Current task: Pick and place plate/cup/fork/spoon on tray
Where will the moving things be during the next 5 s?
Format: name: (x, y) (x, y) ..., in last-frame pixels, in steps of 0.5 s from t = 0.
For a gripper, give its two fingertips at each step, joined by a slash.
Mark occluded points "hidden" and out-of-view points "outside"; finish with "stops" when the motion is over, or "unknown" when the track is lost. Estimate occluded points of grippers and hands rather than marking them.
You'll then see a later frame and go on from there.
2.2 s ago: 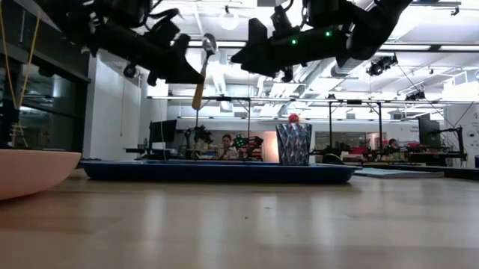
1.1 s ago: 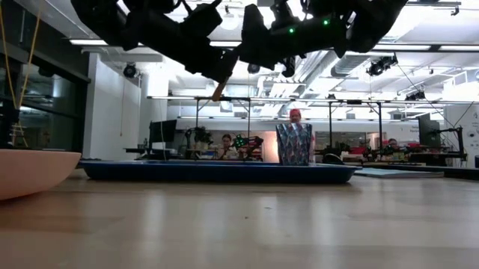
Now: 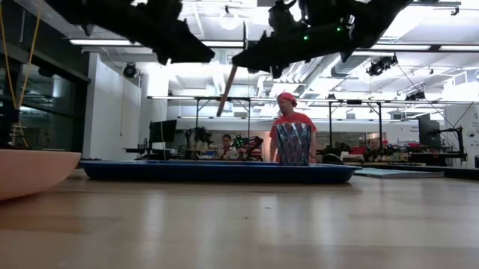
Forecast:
spoon with wooden handle: (234, 69) (230, 46) (230, 35) (229, 36) (228, 47) (216, 56) (190, 86) (157, 133) (150, 153) (144, 161) (143, 161)
robot's left gripper: (210, 60)/(213, 57) (222, 58)/(217, 47) (232, 48)/(223, 34) (227, 48)/(225, 45) (227, 61)/(226, 59) (210, 66)/(209, 65) (186, 112)/(186, 111) (156, 141)/(157, 139) (142, 165)/(144, 164) (139, 167)/(143, 164) (138, 167)/(143, 164)
robot's right gripper: (232, 60)/(232, 60) (233, 32)/(233, 33) (235, 16)/(235, 17) (236, 19)/(235, 20) (234, 26)/(231, 33) (235, 53)/(237, 61) (237, 62)/(241, 69) stops

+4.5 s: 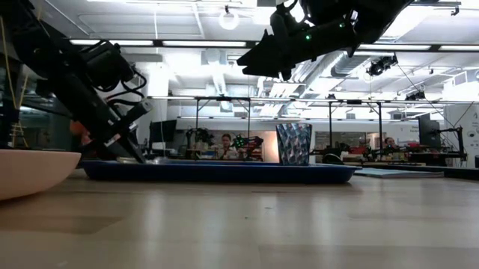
robot's left gripper: (139, 167)/(143, 164) (138, 167)/(143, 164) (137, 168)/(146, 162) (139, 168)/(150, 159) (140, 166)/(150, 157) (160, 113)/(165, 101) (174, 48)/(173, 35) (192, 28)/(190, 16) (195, 22)/(194, 10) (196, 25)/(194, 13) (196, 26)/(194, 14)
robot's right gripper: (238, 63)/(243, 71) (238, 63)/(243, 72) (238, 63)/(243, 72) (238, 63)/(243, 72) (238, 63)/(243, 72) (238, 63)/(243, 72) (238, 63)/(242, 71) (256, 45)/(258, 55) (344, 55)/(343, 66) (444, 89)/(450, 97) outside

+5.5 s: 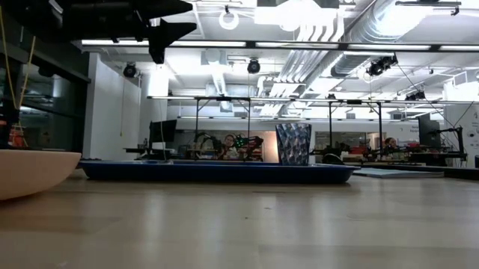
fork with teal handle: hidden hidden hidden hidden hidden (376, 54) (311, 31) (237, 5) (230, 2) hidden hidden
robot's left gripper: (196, 26)/(192, 10) (196, 26)/(192, 10) (196, 29)/(192, 13) (196, 29)/(192, 13) (196, 29)/(192, 13) (196, 28)/(192, 11) (207, 19)/outside outside outside outside (235, 12)/(235, 12)
robot's right gripper: outside outside outside outside outside (382, 40)/(383, 51) outside outside outside outside outside

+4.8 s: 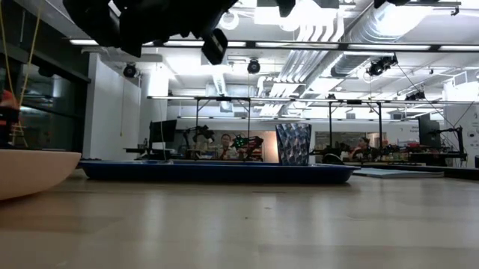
fork with teal handle: hidden (198, 49) (201, 61) (208, 81) (216, 69) (217, 68) (237, 81) (242, 76) (237, 52) (237, 38) (237, 37)
robot's left gripper: outside (216, 29)/(216, 29) (198, 120)/(198, 120) (211, 100)/(211, 100) (223, 74)/(223, 74) (224, 75)/(224, 75) (222, 84)/(223, 78) (223, 66)/(220, 65) (219, 47)/(217, 59) (233, 56)/(228, 66) (232, 46)/(228, 58)
robot's right gripper: outside outside/(265, 12) (259, 6)/(267, 20) (233, 57)/(243, 71) (222, 54)/(231, 71) (226, 61)/(228, 65) (235, 59)/(235, 60) (235, 50)/(235, 50) (231, 33)/(231, 33) (231, 26)/(231, 26) (231, 31)/(231, 31)

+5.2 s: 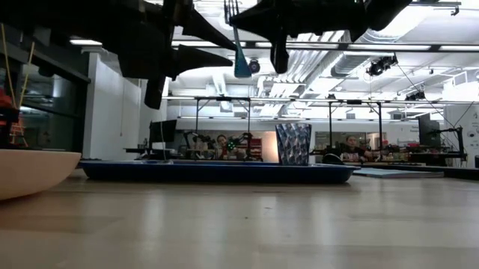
fork with teal handle: (237, 36) (238, 37) (238, 38) (233, 51) (223, 70) (207, 74) (196, 95) (194, 118) (195, 130) (193, 133) (191, 137)
robot's left gripper: (236, 49)/(232, 61) (242, 45)/(239, 58) (243, 54)/(243, 57) (242, 55)/(242, 55) (232, 66)/(232, 66) (211, 67)/(211, 68) (203, 84)/(203, 84) (203, 94)/(203, 94) (201, 115)/(201, 115) stops
robot's right gripper: (230, 23)/(230, 23) (230, 20)/(230, 20) (230, 24)/(230, 24) (230, 25)/(230, 30) (242, 26)/(244, 45) (259, 31)/(262, 47) (260, 38)/(264, 53) stops

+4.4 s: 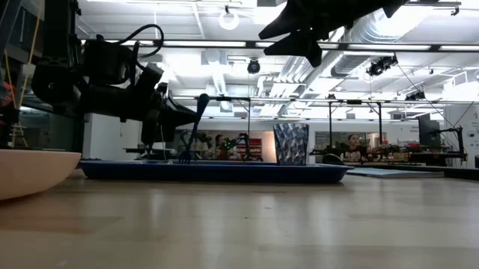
fork with teal handle: (194, 132) (191, 136) (189, 140) (187, 143) (187, 146) (187, 145) (185, 150) (182, 158) (180, 164) hidden hidden
robot's left gripper: (200, 119)/(200, 119) (200, 117)/(200, 117) (193, 133)/(193, 133) (196, 132)/(196, 132) (194, 138)/(194, 139) (194, 139)/(193, 140) (191, 146)/(190, 148) (188, 153)/(185, 157) (187, 155)/(183, 161) (193, 145)/(193, 148) (193, 149)/(193, 149)
robot's right gripper: (261, 38)/(265, 52) (261, 39)/(265, 52) (263, 43)/(267, 57) (263, 45)/(268, 58) (263, 45)/(268, 58) (263, 45)/(268, 58) (263, 45)/(268, 58) (263, 45)/(268, 58) (263, 45)/(268, 58) (264, 46)/(268, 59) (265, 50)/(270, 62)

